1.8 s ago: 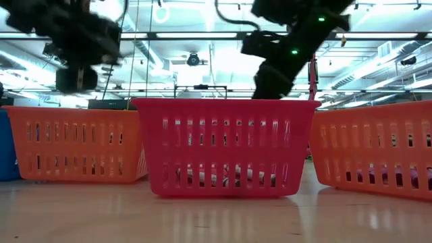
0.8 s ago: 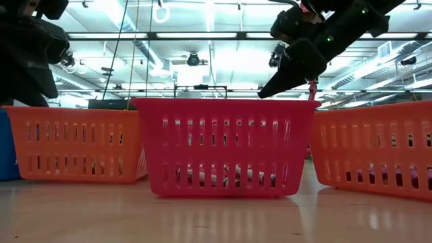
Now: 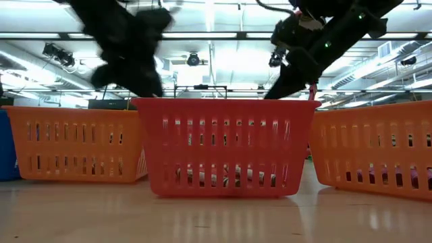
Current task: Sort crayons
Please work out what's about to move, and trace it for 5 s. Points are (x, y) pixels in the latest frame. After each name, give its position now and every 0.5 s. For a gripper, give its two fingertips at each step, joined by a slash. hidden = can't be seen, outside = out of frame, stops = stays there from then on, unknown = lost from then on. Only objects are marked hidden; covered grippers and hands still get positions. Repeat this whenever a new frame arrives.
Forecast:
robot's left gripper: (153, 101)/(159, 96) (222, 128)/(229, 127) (256, 146)/(263, 146) (260, 158)/(267, 158) (252, 167)/(253, 168) (225, 146)/(226, 146) (183, 119)/(184, 119) (87, 82)/(88, 82) (16, 110)/(19, 110) (21, 107)/(31, 108) (140, 55)/(143, 56)
robot's right gripper: (262, 101)/(263, 101) (281, 118)/(282, 117) (301, 131)/(301, 129) (312, 136)/(311, 133) (312, 136)/(311, 134) (312, 136)/(311, 134) (311, 136)/(310, 133) (307, 134)/(306, 132) (307, 134)/(305, 133) (305, 133)/(302, 131) (276, 121)/(273, 118)

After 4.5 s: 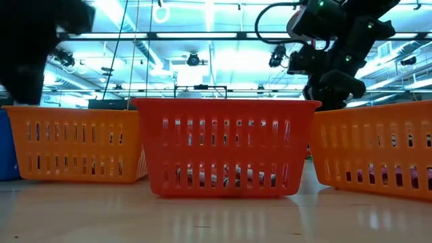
robot's left gripper: (21, 107)/(31, 108) (140, 55)/(143, 56) (148, 39)/(150, 45) (181, 62)/(180, 66) (185, 83)/(184, 85) (162, 55)/(162, 55) (145, 56)/(145, 55) (130, 55)/(130, 55) (122, 54)/(122, 54) stops
robot's right gripper: (305, 133)/(302, 131) (276, 121)/(273, 118) (276, 100)/(275, 100) (286, 68)/(286, 72) (303, 44)/(302, 49) (316, 25)/(316, 30) (317, 29)/(318, 33) (321, 44)/(323, 48) (328, 41)/(329, 44) (327, 51)/(329, 55) (328, 52)/(329, 57)

